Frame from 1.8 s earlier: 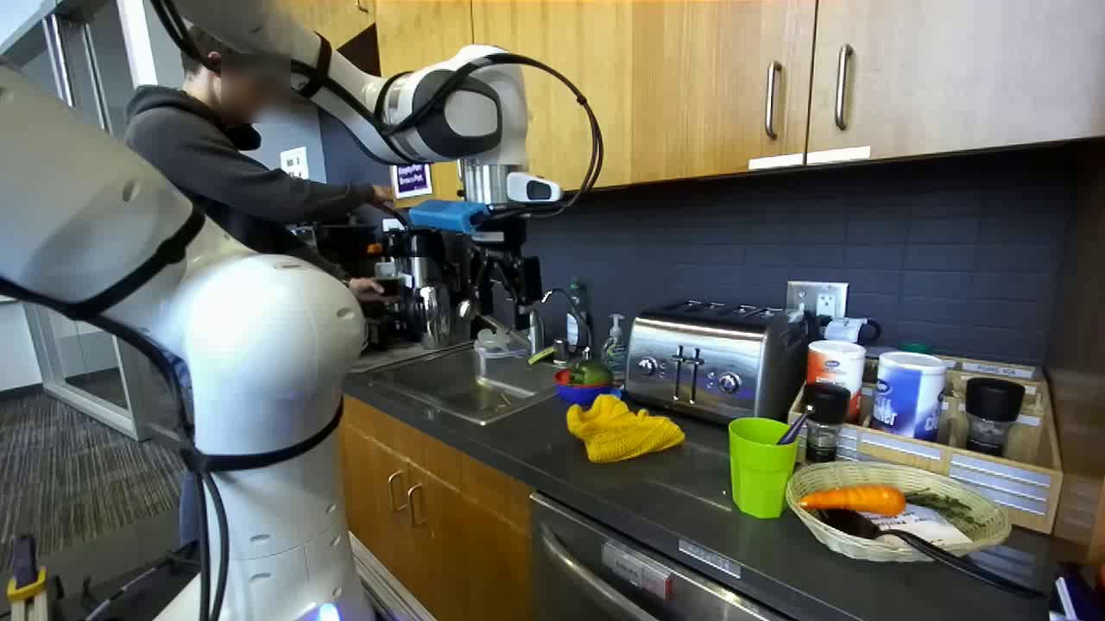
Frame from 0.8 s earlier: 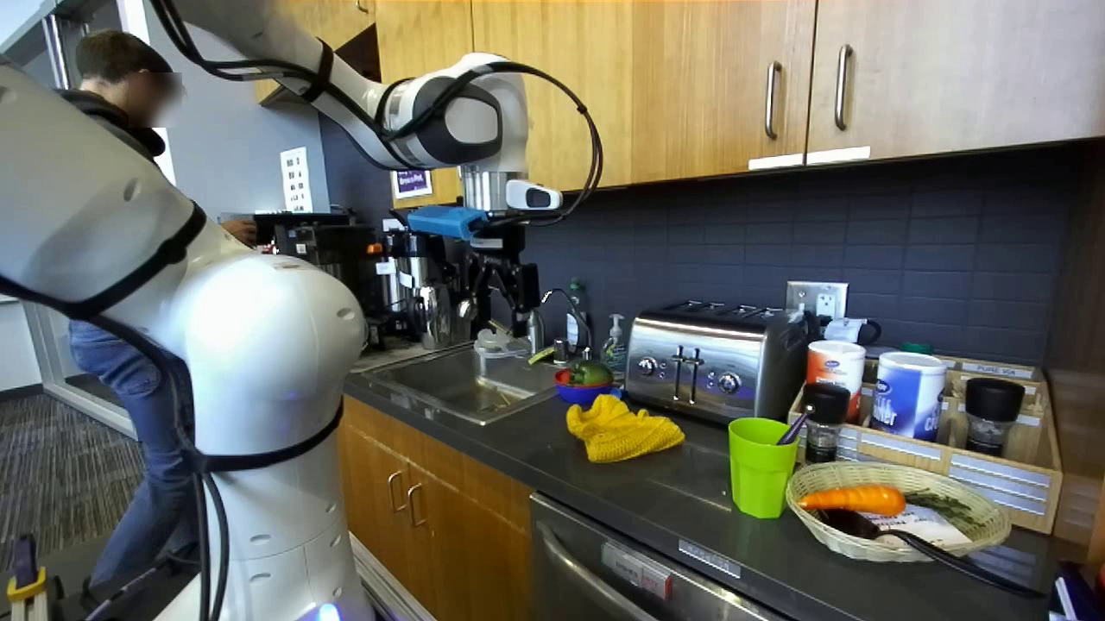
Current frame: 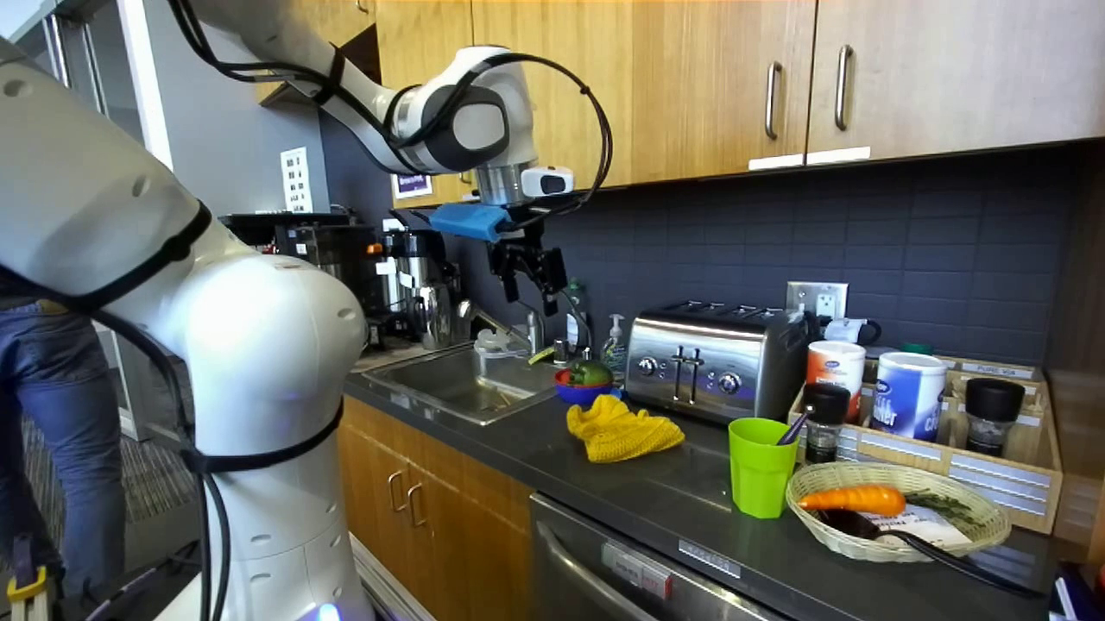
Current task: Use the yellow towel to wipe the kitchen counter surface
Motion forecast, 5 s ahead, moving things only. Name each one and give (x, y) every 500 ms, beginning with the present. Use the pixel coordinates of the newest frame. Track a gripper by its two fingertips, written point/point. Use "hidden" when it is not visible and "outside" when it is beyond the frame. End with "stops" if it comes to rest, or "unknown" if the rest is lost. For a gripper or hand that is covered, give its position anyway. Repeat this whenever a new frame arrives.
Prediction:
gripper: (551, 314)/(515, 302) (586, 327)/(549, 314) (598, 365)/(563, 350) (606, 390)/(571, 374) (615, 406)/(581, 389) (621, 413)/(587, 396) (625, 418)/(591, 401) (628, 417)/(594, 400) (628, 418)/(594, 401) (635, 426)/(601, 409) (644, 441)/(610, 423)

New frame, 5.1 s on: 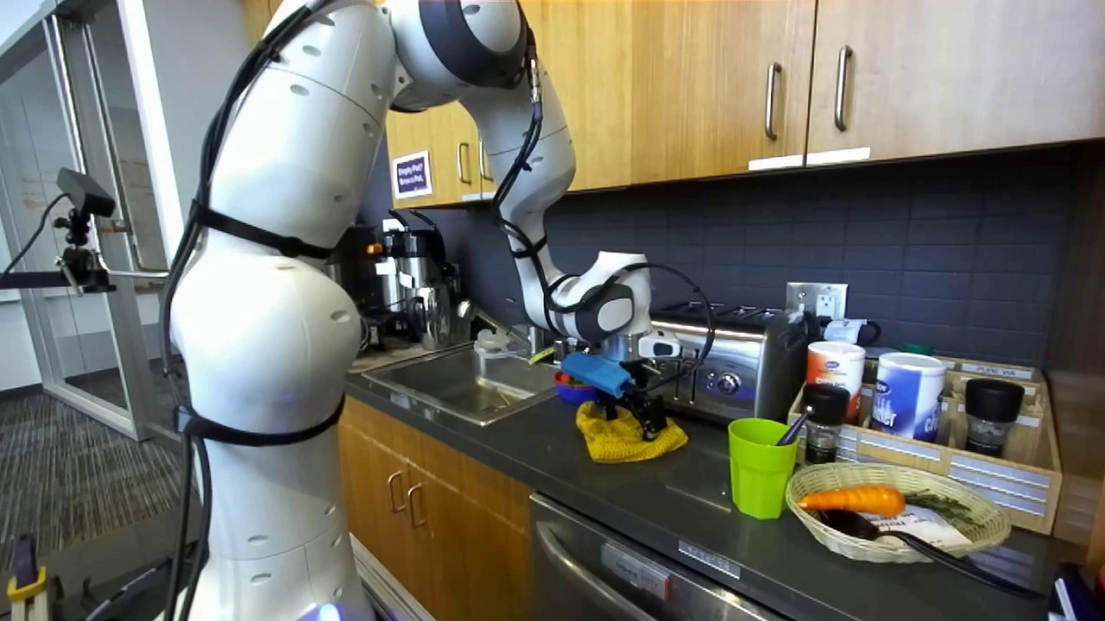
yellow towel: (627, 433) (632, 433) (637, 431) (628, 430) (618, 428) (621, 428) (631, 429) (641, 429) (665, 435) (670, 436) (643, 428)
gripper: (647, 445)/(613, 427) (651, 444)/(622, 428) (648, 438)/(637, 432) (644, 437)/(637, 433) (631, 434)/(623, 430) (604, 426)/(595, 425) (595, 423)/(586, 422) (630, 428)/(621, 426) (687, 444)/(678, 440) (688, 444)/(680, 440) (647, 429)/(639, 426)

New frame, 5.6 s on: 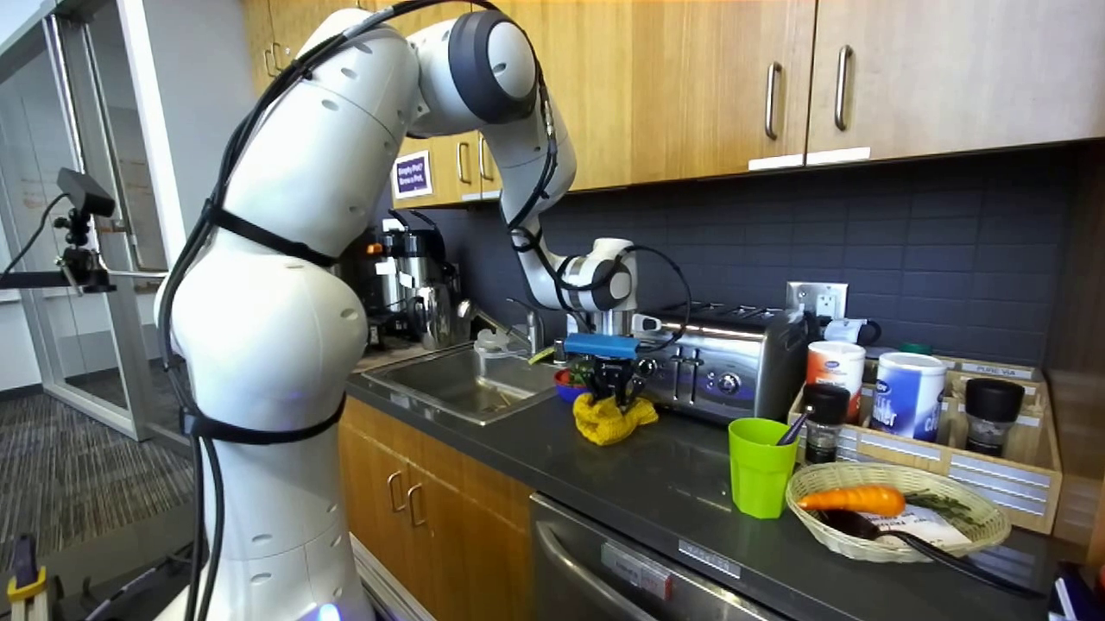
yellow towel: (611, 417) (627, 422) (687, 438) (693, 439) (654, 424) (630, 421) (622, 424) (619, 432) (628, 445) (645, 451) (655, 446)
gripper: (618, 421)/(609, 419) (634, 424)/(626, 422) (700, 445)/(692, 440) (708, 447)/(700, 442) (659, 429)/(652, 426) (637, 425)/(629, 422) (629, 426)/(620, 423) (626, 435)/(617, 433) (633, 451)/(625, 446) (655, 458)/(647, 452) (667, 451)/(659, 446)

